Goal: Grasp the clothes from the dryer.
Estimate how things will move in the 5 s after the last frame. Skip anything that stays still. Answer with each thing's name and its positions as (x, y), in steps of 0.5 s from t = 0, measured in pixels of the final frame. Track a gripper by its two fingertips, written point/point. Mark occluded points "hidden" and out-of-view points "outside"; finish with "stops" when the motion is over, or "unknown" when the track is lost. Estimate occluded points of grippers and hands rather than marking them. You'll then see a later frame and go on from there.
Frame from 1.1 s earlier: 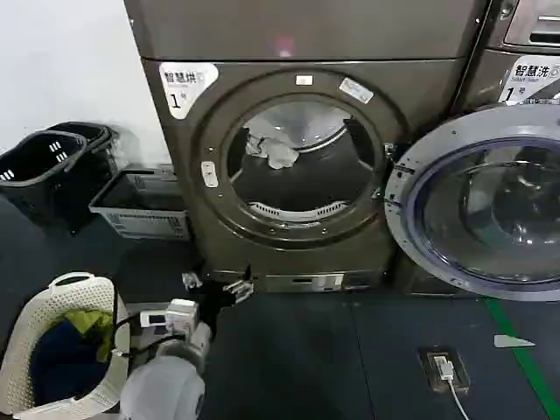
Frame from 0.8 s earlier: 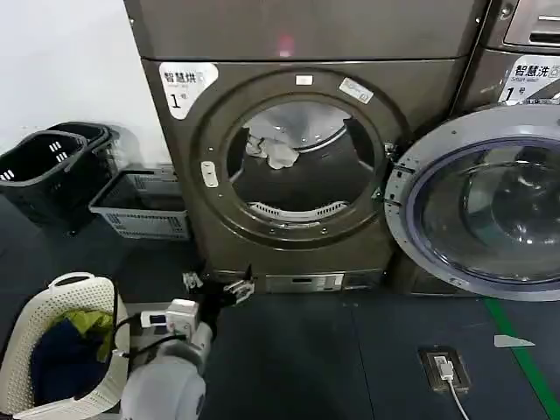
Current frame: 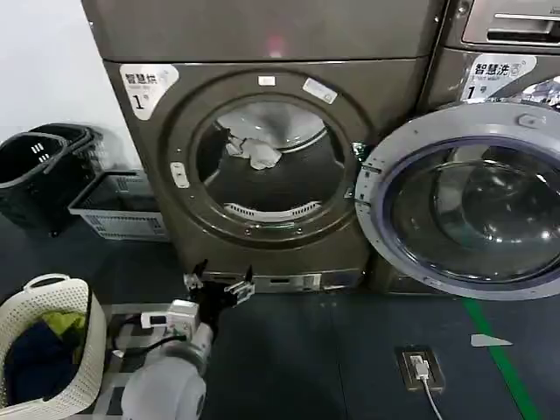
light grey cloth: (255, 153) (244, 152) (235, 153) (228, 153) (228, 156) (226, 163) (227, 171) (225, 178) (225, 188) hidden hidden

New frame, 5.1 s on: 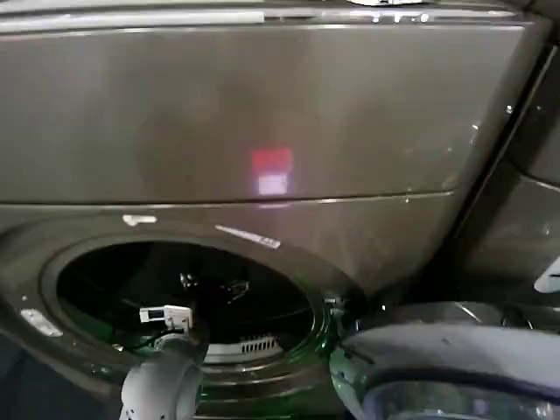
left gripper: (201, 257)/(246, 263) (186, 244)/(229, 249) (171, 230)/(212, 235) (172, 210)/(207, 213) (178, 202)/(209, 205) (182, 201)/(210, 204) (181, 204)/(206, 207) (181, 206)/(199, 208) (185, 207)/(190, 208) (190, 200)/(195, 201) (202, 206)/(207, 207)

